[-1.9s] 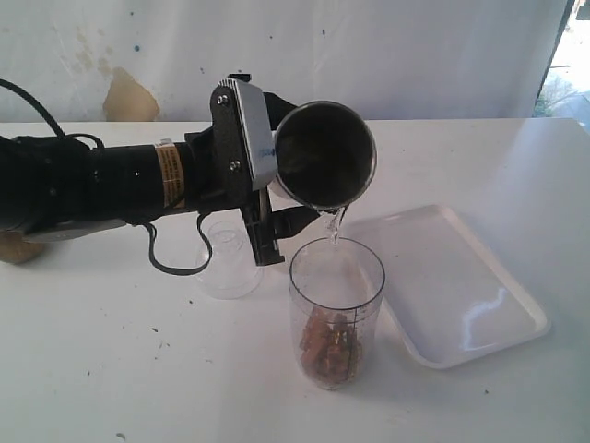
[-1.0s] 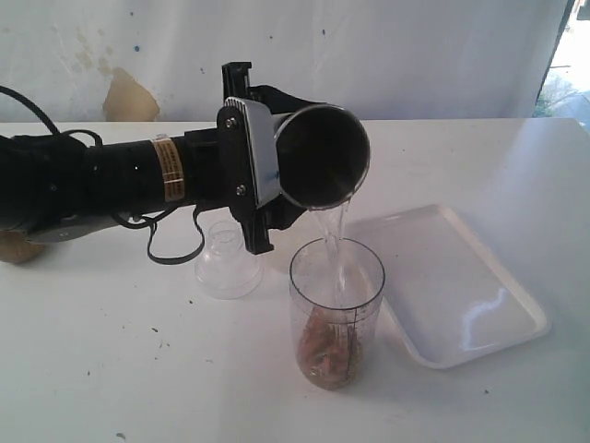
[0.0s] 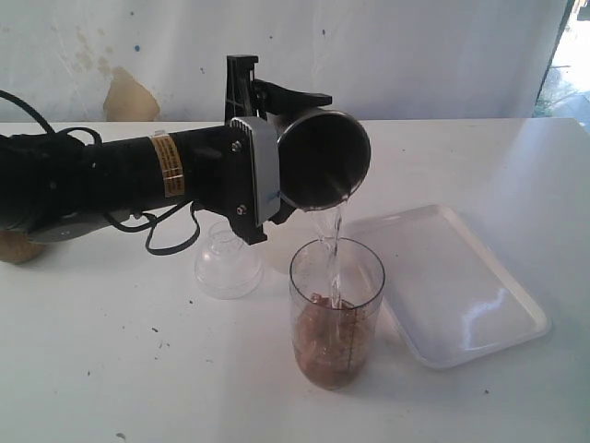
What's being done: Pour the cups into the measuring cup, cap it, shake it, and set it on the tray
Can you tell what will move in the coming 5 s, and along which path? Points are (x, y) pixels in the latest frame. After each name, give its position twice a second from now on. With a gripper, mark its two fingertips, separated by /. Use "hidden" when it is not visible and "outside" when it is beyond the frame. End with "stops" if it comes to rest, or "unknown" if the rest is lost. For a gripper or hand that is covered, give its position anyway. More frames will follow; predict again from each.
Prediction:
stainless steel cup: (319, 157) (319, 156) (299, 90) (219, 123) (140, 155) (111, 182) (115, 201) stops
robot's left gripper: (328, 101)/(329, 177) (328, 100)/(329, 176) (304, 71)/(349, 122) (156, 42)/(211, 52) (87, 138)/(139, 142) (113, 167)/(159, 175) (110, 190)/(156, 195) (100, 183)/(162, 189) (87, 149)/(154, 158) (53, 84)/(129, 91) outside

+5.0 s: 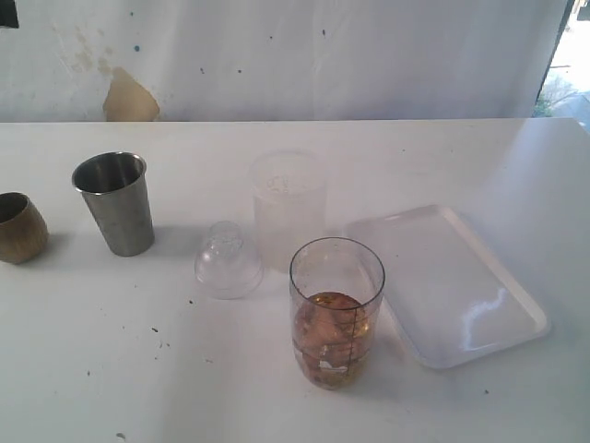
clear domed lid: (229, 262) (229, 262) (229, 262) (229, 262) (229, 262) (224, 264) (214, 268) (204, 273) (181, 258) (211, 223) (307, 224)
robot's left gripper: outside (42, 14)/(57, 14) (112, 29)/(141, 17) (146, 193)/(193, 213) (194, 226)/(247, 249) (197, 233)/(248, 256) (204, 236)/(254, 255) (211, 242)/(242, 255) (157, 218)/(190, 236) (164, 176)/(202, 194) (297, 191)/(339, 214)

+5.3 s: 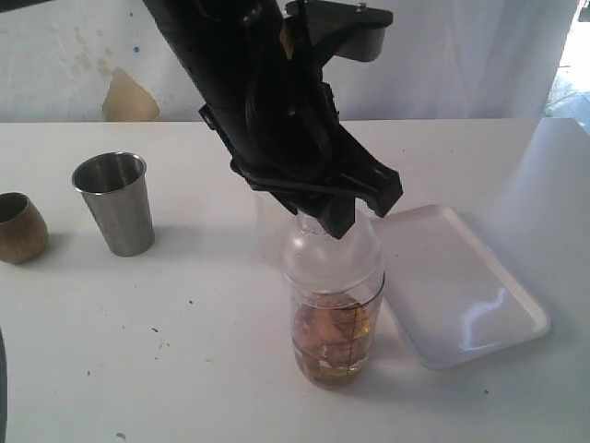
clear domed lid: (333, 253) (336, 264) (337, 261) (337, 259) (337, 260) stops
robot's left gripper: (305, 206)/(348, 230) (313, 222)/(352, 248) (323, 198)/(375, 235) (362, 194)/(363, 194) (361, 222)/(361, 222) (372, 223)/(372, 223) (391, 231)/(392, 232) (357, 203)/(357, 203) (362, 220)/(362, 220) (346, 235)/(346, 235) (354, 244)/(354, 244)

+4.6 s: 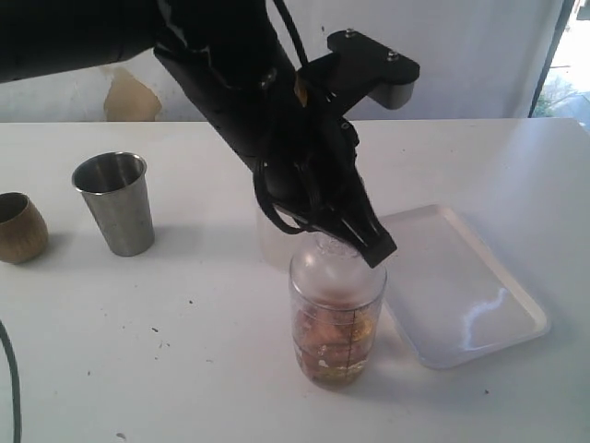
robot's left gripper: (348, 238)/(349, 238) (354, 242)/(354, 242) (357, 213)/(357, 213) (319, 104)/(321, 106) (258, 124)/(348, 192) (130, 134)/(214, 215) (60, 190)/(129, 286) (49, 184)/(119, 287) outside outside outside

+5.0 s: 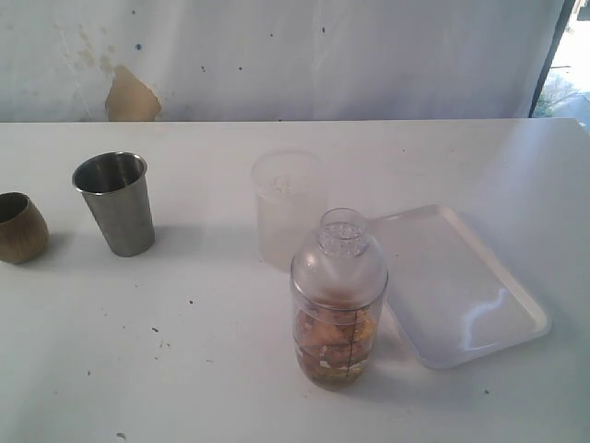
clear domed lid: (339, 262) (339, 262) (339, 262) (339, 262) (339, 262) (339, 262) (339, 262) (334, 259) (329, 252) (328, 239) (333, 203)
clear measuring shaker cup: (336, 312) (336, 312) (336, 312) (336, 312) (336, 312) (336, 312) (336, 312) (332, 311) (328, 306) (326, 297) (331, 270)
robot's right gripper: outside outside outside outside (582, 241)/outside (376, 353)/(446, 285) (342, 369)/(395, 303) (303, 357)/(349, 287) (279, 344)/(324, 278) (284, 337)/(321, 282) (280, 237)/(332, 191)

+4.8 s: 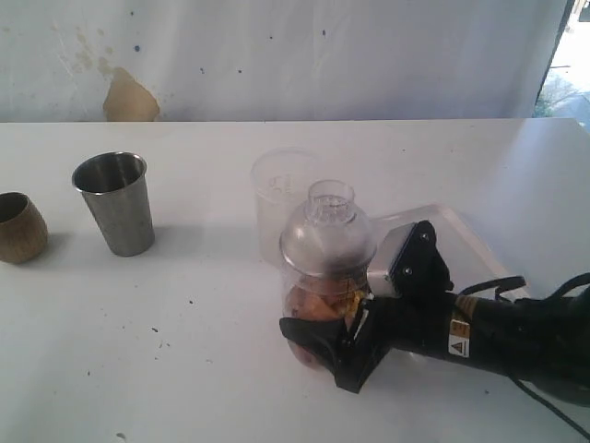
clear domed lid: (327, 232) (343, 161) (358, 90) (382, 68) (423, 53) (428, 57) (392, 79) (358, 113) (347, 123) (346, 134) (345, 132)
clear measuring shaker cup: (325, 292) (339, 237) (352, 183) (373, 164) (408, 150) (421, 155) (431, 148) (410, 154) (400, 149) (395, 140) (394, 131)
robot's right gripper: (282, 328)/(322, 276) (280, 230)/(337, 181) (292, 184)/(358, 150) (302, 176)/(370, 142) (350, 155)/(423, 133) (365, 164)/(436, 132) (389, 167)/(440, 112) (381, 187)/(412, 129) (386, 177)/(407, 116) (398, 170)/(403, 105) (397, 156)/(394, 90)

